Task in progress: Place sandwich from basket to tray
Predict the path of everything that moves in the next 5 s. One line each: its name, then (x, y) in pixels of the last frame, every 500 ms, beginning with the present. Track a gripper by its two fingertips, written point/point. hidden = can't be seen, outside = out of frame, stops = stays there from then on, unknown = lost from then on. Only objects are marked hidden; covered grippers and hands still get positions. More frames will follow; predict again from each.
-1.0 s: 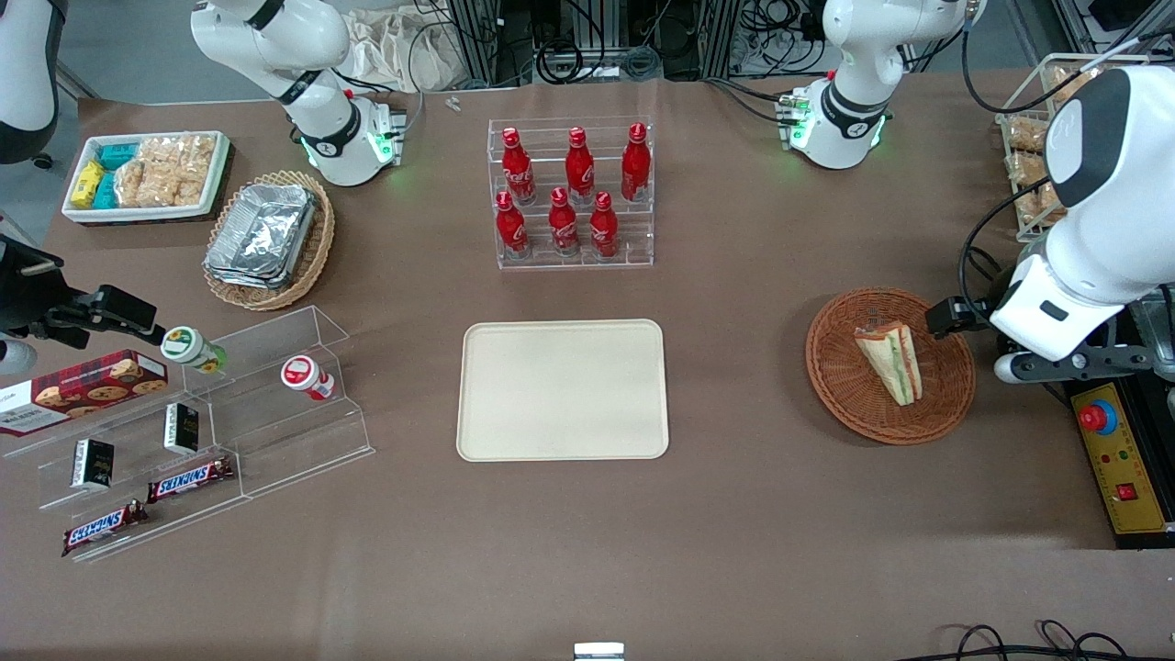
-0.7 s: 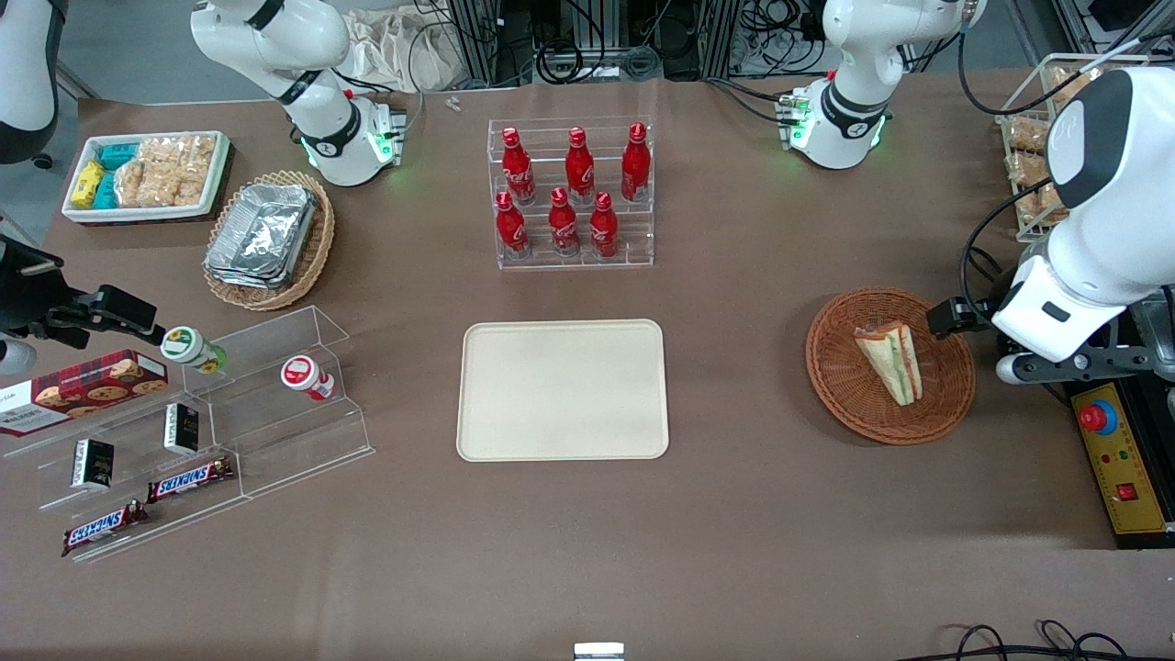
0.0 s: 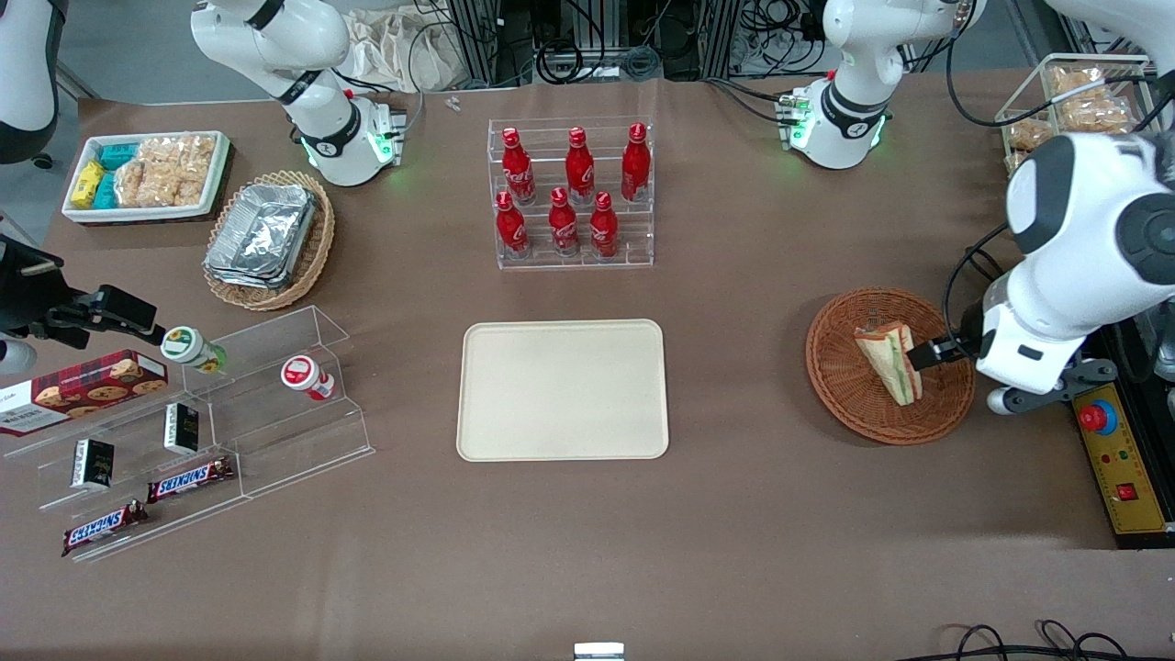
wrapped triangular sandwich: (890, 360) (890, 360) (890, 360) (890, 360) (890, 363) (895, 369) (930, 354) (911, 342) (797, 359) (683, 376) hidden
gripper: (921, 364)/(981, 343) (898, 367)/(945, 338) (895, 362)/(936, 332) (883, 370)/(923, 341) (875, 371)/(907, 347) (887, 374)/(898, 363) (938, 355)/(946, 350) (912, 336)/(921, 331) (742, 361)/(752, 359) (657, 382)/(665, 382) (632, 370)/(640, 370)

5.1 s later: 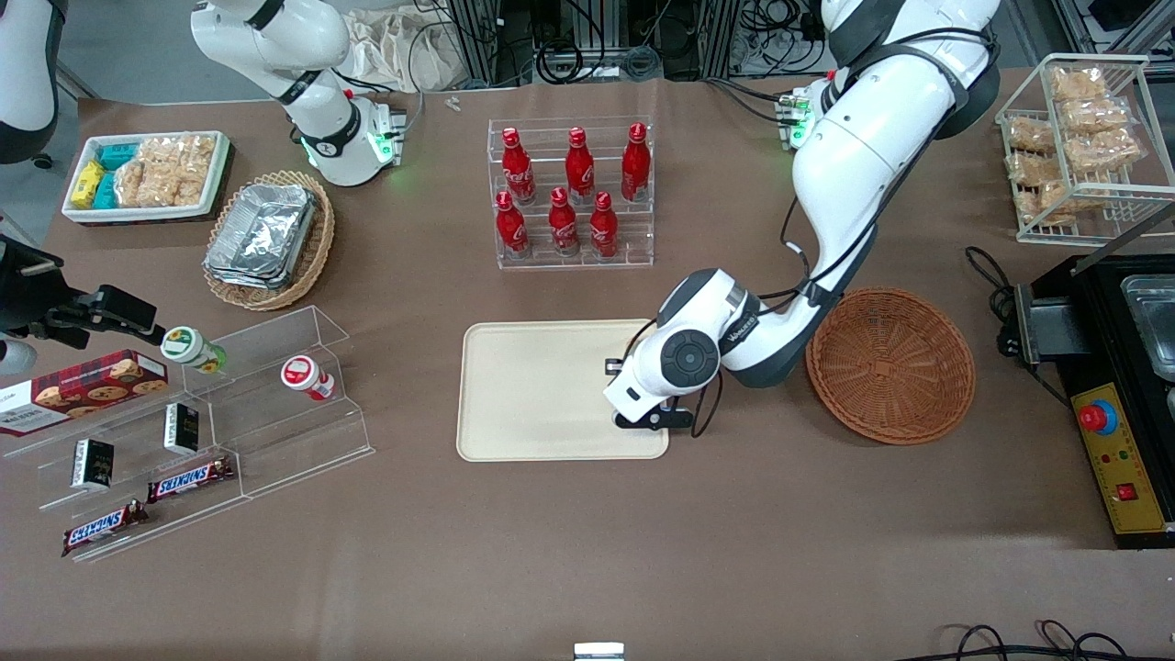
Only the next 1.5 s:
gripper: (632, 370)/(639, 370) (622, 382)/(655, 380) (664, 405)/(718, 397) (789, 408)/(849, 389)

